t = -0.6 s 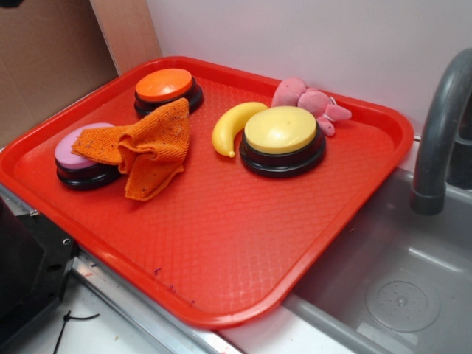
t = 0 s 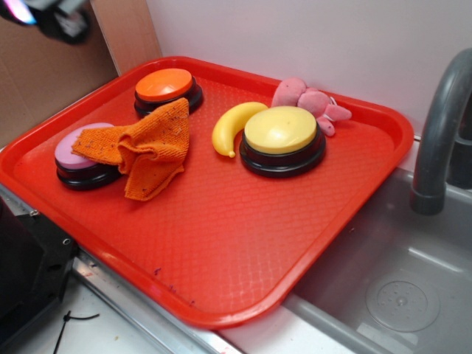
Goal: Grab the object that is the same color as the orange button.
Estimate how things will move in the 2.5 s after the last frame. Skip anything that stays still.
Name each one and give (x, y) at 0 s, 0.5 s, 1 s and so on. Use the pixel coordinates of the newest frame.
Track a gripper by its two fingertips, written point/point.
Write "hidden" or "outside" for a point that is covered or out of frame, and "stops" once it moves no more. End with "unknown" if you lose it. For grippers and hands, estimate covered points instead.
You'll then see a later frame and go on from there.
orange cloth: (142, 148) (142, 148) (141, 146) (139, 143) (137, 140) (135, 137)
robot's right gripper: (26, 18)/(67, 29) (116, 82)/(161, 97) (133, 119)/(177, 137) (148, 140)/(180, 155) (151, 142)/(165, 149) (120, 91)/(132, 97)

